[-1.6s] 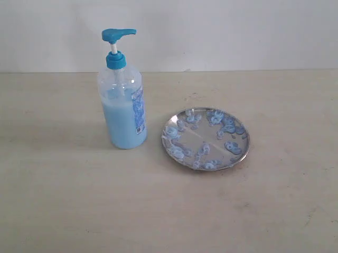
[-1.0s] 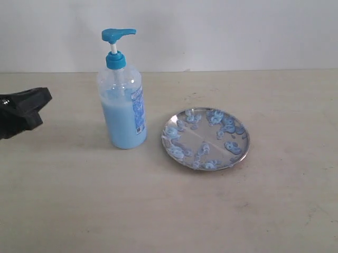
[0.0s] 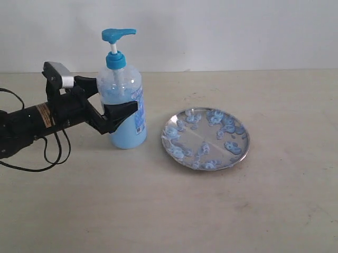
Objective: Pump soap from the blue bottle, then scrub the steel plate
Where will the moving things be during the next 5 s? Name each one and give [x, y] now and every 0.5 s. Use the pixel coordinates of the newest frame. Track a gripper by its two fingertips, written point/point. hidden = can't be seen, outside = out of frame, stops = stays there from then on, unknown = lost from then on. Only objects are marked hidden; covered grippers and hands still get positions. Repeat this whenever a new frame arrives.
blue soap pump bottle: [123, 98] [126, 97] [128, 95] [131, 94] [133, 94] [136, 93] [141, 95] [145, 96] [144, 95] [141, 95] [138, 94]
robot's left gripper: [114, 82]/[138, 105] [128, 89]/[146, 106] [128, 89]/[146, 106] [139, 90]/[153, 113] [139, 88]/[153, 112] [142, 88]/[155, 113] [149, 91]/[162, 116] stops
robot's right gripper: outside outside outside outside outside [249, 13]/[249, 13] outside [134, 27]/[134, 27] [149, 29]/[149, 29] [143, 54]/[143, 54] [142, 40]/[142, 40]

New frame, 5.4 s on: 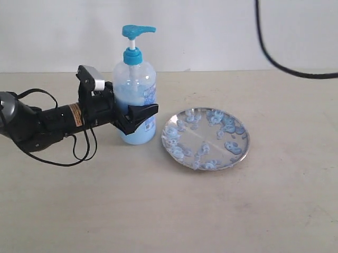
robot's left gripper: [141, 89]/[158, 107] [137, 90]/[155, 107] [127, 74]/[150, 98] [50, 8]/[71, 17] outside outside outside outside stops
robot's right gripper: outside [268, 35]/[268, 35] [278, 46]/[278, 46] [282, 47]/[282, 47] [278, 56]/[278, 56] [280, 54]/[280, 54] [277, 59]/[277, 59] [238, 130]/[238, 130] [212, 109]/[212, 109] [225, 126]/[225, 126] [203, 126]/[203, 126]

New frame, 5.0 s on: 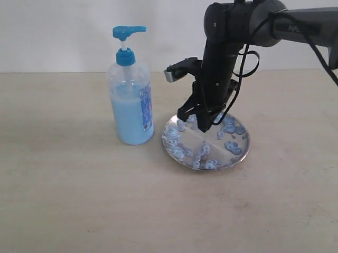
robot's right gripper: [203, 126]/[203, 126] [199, 127]/[199, 127] [193, 95]/[193, 95] [217, 90]/[217, 90] [249, 120]/[249, 120] [235, 4]/[235, 4] outside outside outside stops

